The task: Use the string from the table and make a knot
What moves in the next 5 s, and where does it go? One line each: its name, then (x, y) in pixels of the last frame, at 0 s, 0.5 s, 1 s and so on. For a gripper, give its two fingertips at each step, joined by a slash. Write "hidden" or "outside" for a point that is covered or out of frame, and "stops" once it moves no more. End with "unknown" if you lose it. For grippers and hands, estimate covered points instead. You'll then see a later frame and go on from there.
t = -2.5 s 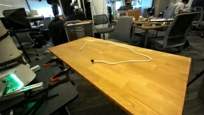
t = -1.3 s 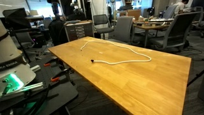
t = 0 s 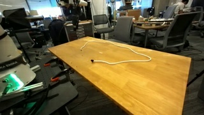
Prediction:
white string with black tips: (117, 53) (117, 53) (117, 53) (117, 53) (117, 53) (117, 53) (117, 53) (117, 53) (110, 52) (102, 49) (92, 46)
gripper: (75, 31)/(77, 29) (82, 33)/(83, 31) (92, 37)/(92, 33) (95, 43)/(96, 40) (99, 54)/(101, 50) (94, 60)/(97, 55) (90, 65)/(92, 62) (90, 62)/(90, 62) (83, 52)/(83, 52) (73, 42)/(72, 42) (56, 38)/(55, 38)

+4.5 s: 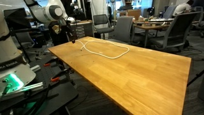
white string with black tips: (102, 49) (93, 47) (90, 46) (90, 46) stops
gripper: (74, 43)/(74, 43) (56, 38)/(56, 38) (62, 33)/(60, 34) (70, 36)/(68, 37) (65, 31)/(60, 32) (68, 32)/(62, 34) (76, 38)/(70, 39) (77, 40)/(71, 41) (83, 49)/(79, 49) (83, 50)/(79, 50) (82, 49)/(81, 49)

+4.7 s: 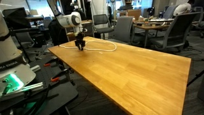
gripper: (83, 50)/(80, 50) (82, 48)/(81, 48) (91, 40)/(91, 40) (93, 33)/(93, 33) (90, 35)/(89, 35) (98, 29)/(98, 28) (102, 31)/(102, 31) (101, 34)/(99, 33) (100, 41)/(98, 39) (100, 43)/(98, 42) (94, 34)/(89, 34)

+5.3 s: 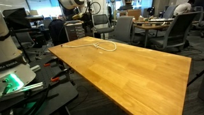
gripper: (92, 32)/(87, 33) (93, 35)/(87, 36) (92, 41)/(87, 41) (93, 39)/(88, 40) (95, 38)/(90, 37) (100, 40)/(95, 40) (102, 43)/(97, 43) (103, 45)/(101, 45) (105, 45)/(105, 45) (108, 44)/(108, 44) (109, 43)/(108, 43)

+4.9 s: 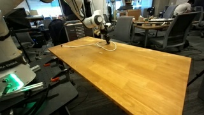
gripper: (109, 44)/(108, 43) (113, 35)/(109, 36) (112, 37)/(109, 38) (112, 30)/(106, 32) (110, 29)/(103, 31) (118, 31)/(109, 32) (120, 33)/(111, 34) (122, 39)/(113, 40) (121, 42)/(113, 43) (119, 46)/(114, 46) (118, 45)/(117, 45)

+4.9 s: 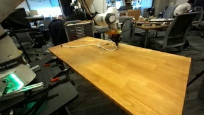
white string with black tips: (95, 46) (93, 44) (88, 43) (86, 44) (86, 47) stops
gripper: (118, 46)/(117, 46) (110, 36)/(110, 36) (93, 34)/(93, 34) (89, 34)/(89, 34) (99, 35)/(94, 34) (103, 37)/(95, 35) (107, 40)/(100, 38) (108, 41)/(102, 39) (109, 42)/(103, 40) (110, 43)/(104, 42) (109, 46)/(104, 45)

